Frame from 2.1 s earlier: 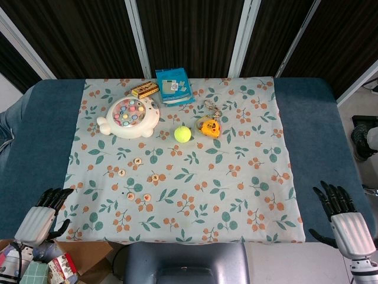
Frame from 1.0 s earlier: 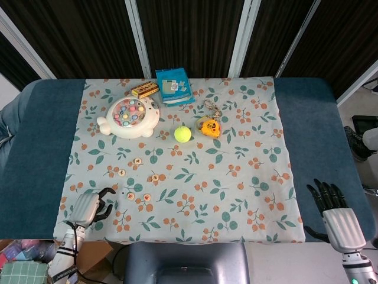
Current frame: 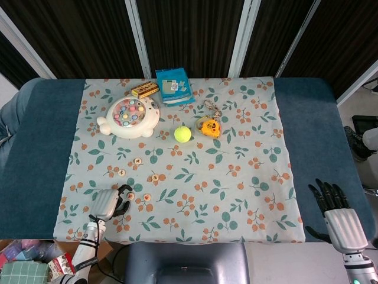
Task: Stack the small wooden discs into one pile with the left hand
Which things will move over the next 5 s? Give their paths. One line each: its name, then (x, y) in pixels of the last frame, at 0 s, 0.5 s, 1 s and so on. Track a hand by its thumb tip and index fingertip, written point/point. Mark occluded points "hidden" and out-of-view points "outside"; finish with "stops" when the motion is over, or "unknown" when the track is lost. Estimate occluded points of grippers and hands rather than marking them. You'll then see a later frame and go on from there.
wooden disc with red character: (131, 196) (131, 196) (130, 195) (120, 176) (119, 171) (121, 172) (121, 172) (121, 172) hidden hidden hidden
left robot hand: (129, 201)/(132, 191) (130, 201)/(133, 192) (130, 199)/(132, 191) (120, 180)/(121, 172) (120, 175)/(121, 167) (121, 176)/(122, 168) (122, 176)/(123, 168) (124, 175)/(126, 164) (133, 167)/(135, 156) (140, 165)/(141, 157) (138, 166)/(139, 157)
right robot hand: (305, 227)/(308, 185) (306, 227)/(309, 185) (307, 227)/(309, 185) (307, 226)/(310, 184) (307, 226)/(311, 184) (307, 225)/(311, 183) (308, 225)/(312, 183) (308, 225)/(312, 183) (308, 226)/(313, 183) (311, 226)/(317, 183) (313, 226)/(319, 183)

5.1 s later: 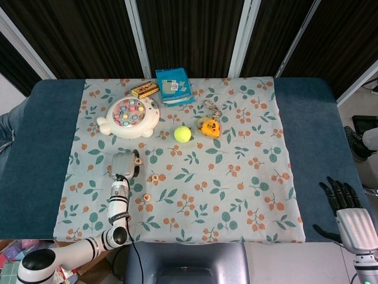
wooden disc with dark character: (138, 161) (138, 161) (141, 160) (128, 165) (119, 171) stops
left robot hand: (138, 166)/(139, 157) (137, 164)/(137, 157) (139, 164)/(140, 156) (126, 169)/(126, 161) (118, 175)/(118, 167) (119, 175)/(119, 167) (120, 175)/(120, 166) (125, 180)/(126, 170) (136, 195)/(139, 184) (143, 204)/(146, 193) (145, 203)/(148, 192)

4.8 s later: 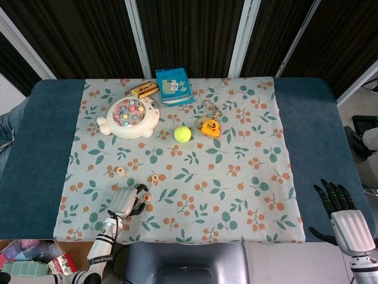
wooden disc with red character: (147, 197) (147, 197) (147, 197) (144, 194) (138, 182) (119, 164) (118, 169) stops
left robot hand: (144, 203)/(148, 191) (145, 202)/(148, 193) (146, 203)/(149, 193) (144, 198)/(146, 190) (138, 187)/(139, 179) (120, 169)/(120, 160) (118, 173)/(119, 165) (119, 174)/(120, 166) (120, 173)/(120, 166) (121, 173)/(122, 160) (140, 182)/(142, 168)

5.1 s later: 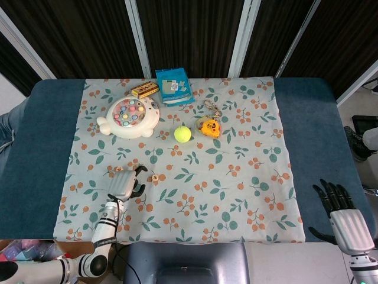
wooden disc with dark character: (155, 177) (155, 177) (155, 178) (155, 178) (146, 173) (124, 159) (120, 167) stops
left robot hand: (144, 185)/(147, 170) (151, 184)/(154, 172) (155, 183)/(157, 173) (155, 182)/(156, 175) (146, 177)/(147, 170) (124, 164)/(125, 156) (120, 172)/(121, 164) (119, 172)/(120, 164) (120, 173)/(121, 161) (122, 172)/(125, 154) (81, 217)/(83, 186)

